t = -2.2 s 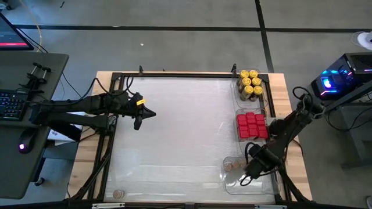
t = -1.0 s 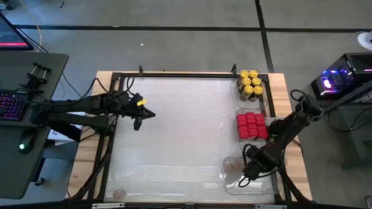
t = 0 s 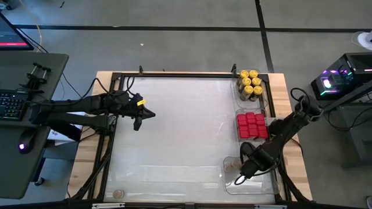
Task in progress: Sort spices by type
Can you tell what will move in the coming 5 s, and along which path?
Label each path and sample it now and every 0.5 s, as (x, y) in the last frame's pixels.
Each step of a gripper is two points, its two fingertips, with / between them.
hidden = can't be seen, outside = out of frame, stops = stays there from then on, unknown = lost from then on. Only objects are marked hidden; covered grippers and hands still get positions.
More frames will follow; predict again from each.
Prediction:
robot's left gripper: (155, 115)/(155, 115) (155, 115)/(155, 115) (155, 115)/(155, 115) (155, 116)/(155, 116) (155, 116)/(155, 116) (155, 116)/(155, 116) (155, 116)/(155, 116) (152, 128)/(152, 128) (114, 173)/(114, 173) (114, 194)/(114, 194) (127, 183)/(127, 183)
robot's right gripper: (258, 162)/(258, 162) (262, 164)/(262, 164) (252, 179)/(252, 179) (252, 172)/(252, 172) (232, 182)/(232, 182) (225, 172)/(225, 172) (229, 172)/(229, 172) (183, 145)/(183, 145) (180, 130)/(180, 130) (184, 129)/(184, 129) (185, 129)/(185, 129)

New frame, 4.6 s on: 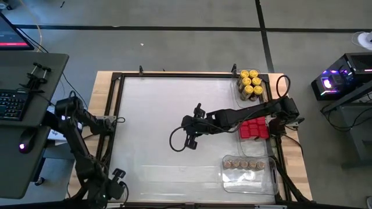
robot's left gripper: (115, 196)/(115, 196) (134, 176)/(134, 176) (169, 161)/(169, 161) (160, 137)/(160, 137) (145, 132)/(145, 132) (144, 132)/(144, 132) (144, 132)/(144, 132) (144, 131)/(144, 131) (147, 128)/(147, 128) (151, 127)/(151, 127) (153, 126)/(153, 126)
robot's right gripper: (184, 129)/(184, 129) (187, 128)/(187, 128) (196, 125)/(196, 125) (186, 126)/(186, 125) (170, 148)/(171, 136) (170, 161)/(171, 149) (173, 163)/(174, 151) (173, 157)/(173, 151) (198, 152)/(200, 145) (235, 171)/(242, 167) (243, 175)/(251, 174)

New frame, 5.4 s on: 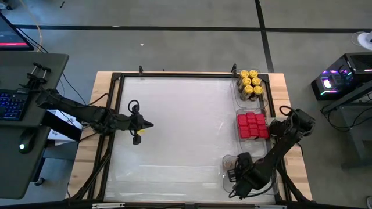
robot's left gripper: (153, 125)/(153, 125) (154, 124)/(154, 124) (154, 121)/(154, 121) (154, 121)/(154, 121) (154, 121)/(154, 121) (154, 121)/(154, 121) (154, 121)/(154, 121) (153, 122)/(153, 122) (153, 118)/(153, 118) (156, 104)/(156, 104) (156, 111)/(156, 111)
robot's right gripper: (241, 172)/(248, 171) (239, 173)/(248, 170) (241, 177)/(251, 173) (245, 179)/(245, 179) (243, 175)/(244, 175) (245, 174)/(245, 174) (244, 171)/(244, 171) (234, 153)/(234, 153) (220, 109)/(220, 109) (216, 106)/(216, 106) (218, 105)/(218, 105)

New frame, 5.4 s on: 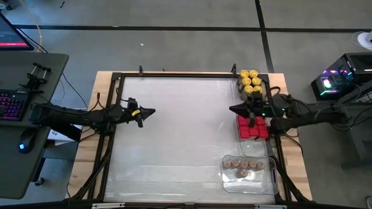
robot's left gripper: (156, 111)/(156, 111) (156, 111)/(156, 111) (155, 110)/(155, 110) (149, 109)/(149, 109) (146, 109)/(146, 109) stops
robot's right gripper: (228, 108)/(228, 108) (232, 110)/(232, 110) (230, 113)/(230, 113) (228, 116)/(228, 116) (233, 114)/(233, 114) stops

